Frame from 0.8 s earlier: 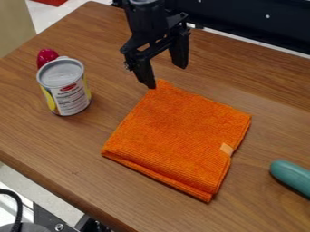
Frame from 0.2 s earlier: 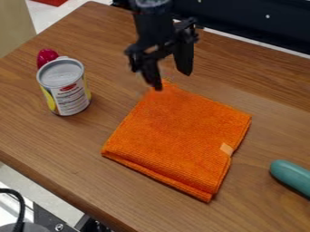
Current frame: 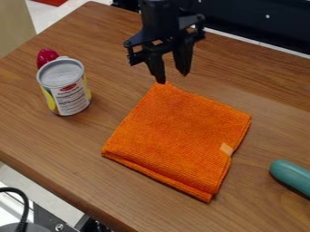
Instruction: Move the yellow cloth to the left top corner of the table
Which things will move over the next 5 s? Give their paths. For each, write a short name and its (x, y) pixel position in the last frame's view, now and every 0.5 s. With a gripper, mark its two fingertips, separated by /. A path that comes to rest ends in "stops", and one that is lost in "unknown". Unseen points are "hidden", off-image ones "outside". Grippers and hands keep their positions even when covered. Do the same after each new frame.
orange folded cloth: (179, 139) (179, 139) (179, 139) (180, 137) (185, 128) (192, 105) (199, 79) (199, 70) (197, 73) stops
black robot gripper: (162, 83)/(185, 75) (172, 97)/(182, 96) (176, 116)/(184, 116) (180, 125)/(187, 125) (185, 118)/(192, 118) (192, 95)/(198, 94) (198, 70)/(204, 69) (197, 61)/(202, 60) (194, 59)/(200, 58) (195, 44)/(202, 43) (191, 55)/(198, 54)

